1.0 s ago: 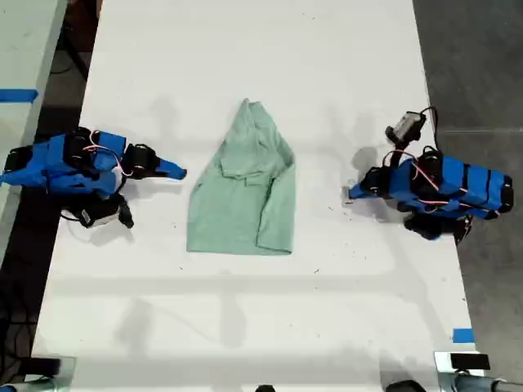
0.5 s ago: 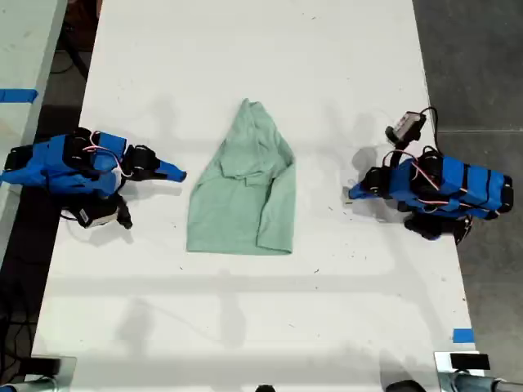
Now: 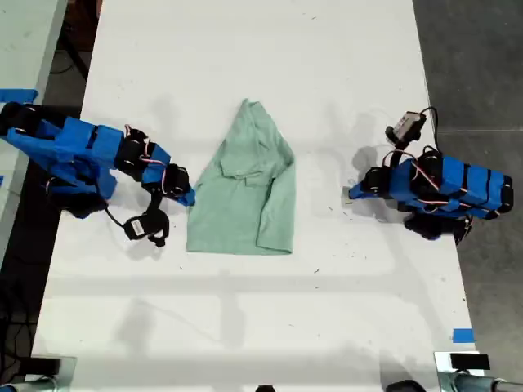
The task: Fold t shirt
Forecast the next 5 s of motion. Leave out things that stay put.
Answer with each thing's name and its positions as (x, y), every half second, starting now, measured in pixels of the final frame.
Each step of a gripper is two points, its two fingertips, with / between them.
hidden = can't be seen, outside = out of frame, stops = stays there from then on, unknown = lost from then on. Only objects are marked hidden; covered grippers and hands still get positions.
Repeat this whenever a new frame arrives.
green t-shirt: (246, 189) (246, 189) (245, 190) (248, 188) (255, 181) stops
robot's left gripper: (195, 203)/(195, 203) (194, 220)/(209, 219) (198, 224)/(201, 223) (214, 209)/(215, 209) (262, 209)/(262, 209) (257, 206)/(258, 206) (210, 181)/(210, 181) (187, 180)/(187, 180) stops

